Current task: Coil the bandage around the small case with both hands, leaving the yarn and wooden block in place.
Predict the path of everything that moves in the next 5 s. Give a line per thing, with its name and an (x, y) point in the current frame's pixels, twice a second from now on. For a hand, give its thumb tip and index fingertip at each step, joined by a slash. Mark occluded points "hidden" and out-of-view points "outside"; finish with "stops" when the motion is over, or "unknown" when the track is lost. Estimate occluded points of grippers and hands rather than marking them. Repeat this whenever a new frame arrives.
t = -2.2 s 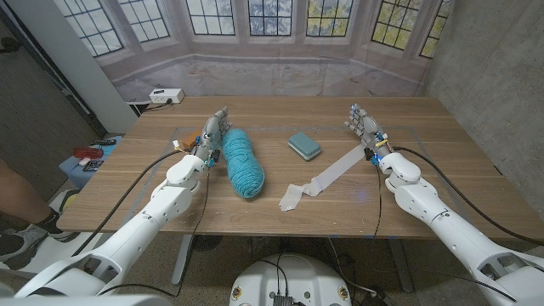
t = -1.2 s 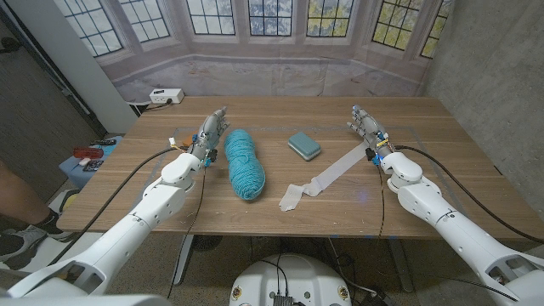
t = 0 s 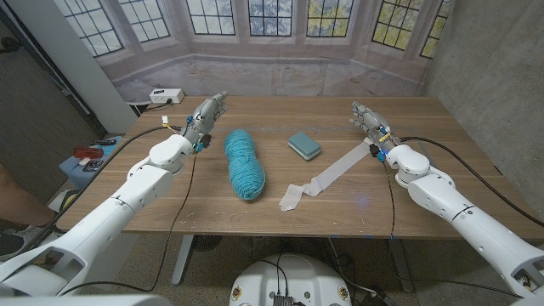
left robot hand: (227, 109)/(227, 92) (236, 104)/(238, 88) (247, 102)/(252, 87) (256, 100)/(262, 87) (265, 98)/(271, 87) (269, 101)/(275, 90) (273, 108)/(281, 95) (277, 115)/(287, 100) (277, 119)/(290, 102) (278, 121)/(294, 105) (279, 124)/(297, 107)
right robot hand: (350, 120)/(354, 104) (352, 119)/(354, 102) (353, 119)/(355, 102) (354, 120)/(357, 103) (355, 122)/(360, 105) (357, 123)/(362, 106) (359, 124)/(364, 108) (361, 125)/(366, 109) stops

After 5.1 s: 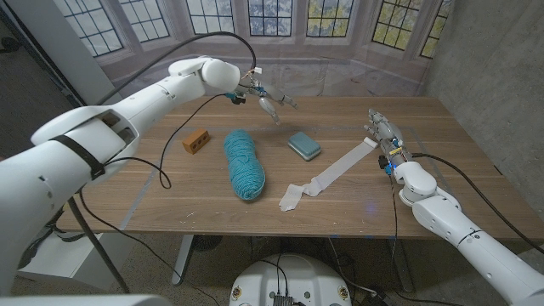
left robot hand: (279, 124)/(298, 108) (280, 127)/(300, 110) (282, 130)/(303, 114) (282, 133)/(305, 117) (281, 135)/(306, 120) (282, 135)/(305, 121) (284, 136)/(307, 122) (288, 138)/(310, 124) (288, 142)/(312, 129) (287, 145)/(311, 131) (287, 148)/(311, 133)
right robot hand: (365, 127)/(370, 110) (365, 129)/(371, 112) (366, 130)/(372, 114) (368, 132)/(375, 116) (370, 133)/(377, 118) (370, 134)/(377, 118) (371, 135)/(378, 120) (371, 136)/(379, 121) (372, 137)/(380, 122) stops

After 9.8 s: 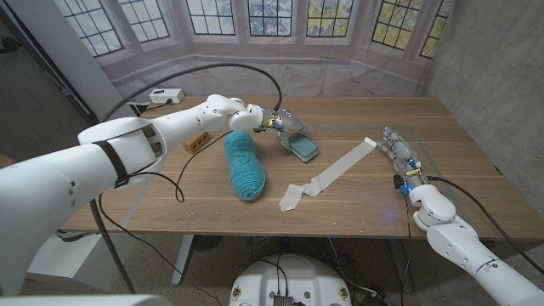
small teal case: (303, 147) (302, 143) (301, 141) (303, 139) (307, 138) stops
left robot hand: (289, 150)/(306, 133) (288, 145)/(307, 132) (288, 144)/(306, 130) (290, 142)/(308, 129) (294, 142)/(312, 128) stops
right robot hand: (377, 143)/(386, 128) (375, 140)/(383, 126) (374, 138)/(381, 123) (373, 137)/(378, 121) (372, 137)/(374, 121) (368, 131)/(366, 122) (363, 126)/(360, 124) (362, 127)/(362, 125) (361, 126)/(364, 125) (361, 128)/(366, 126) (362, 132)/(368, 129)

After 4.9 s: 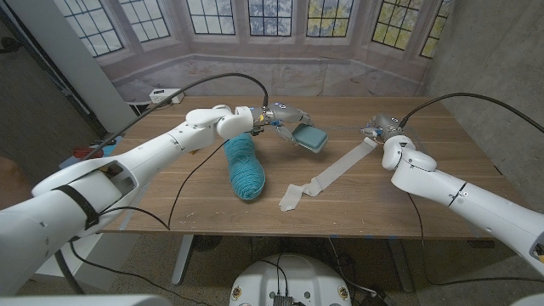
right robot hand: (361, 131)/(368, 128) (362, 134)/(370, 130) (364, 137)/(371, 132) (364, 140)/(372, 135) (364, 142)/(372, 137) (362, 143)/(370, 137) (363, 143)/(370, 138) (362, 140)/(369, 134) (360, 135)/(366, 129) (354, 129)/(360, 123) (345, 121)/(351, 116)

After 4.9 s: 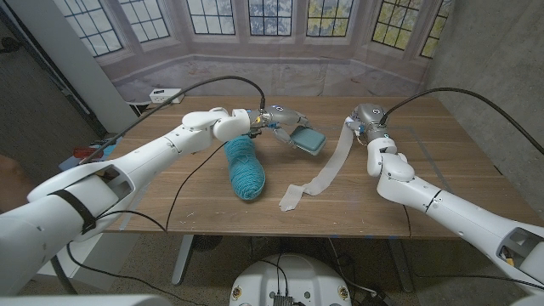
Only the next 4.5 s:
white bandage: (328, 170) (326, 167) (322, 166) (319, 165) (316, 163) (314, 161) (313, 159) (312, 157) stops
right robot hand: (347, 122)/(353, 117) (340, 117)/(346, 112) (332, 114)/(338, 109) (325, 111)/(331, 106) (319, 109)/(325, 104) (316, 106)/(323, 101) (314, 103)/(320, 97) (313, 99)/(319, 94) (313, 96)/(320, 90) (312, 93)/(319, 87)

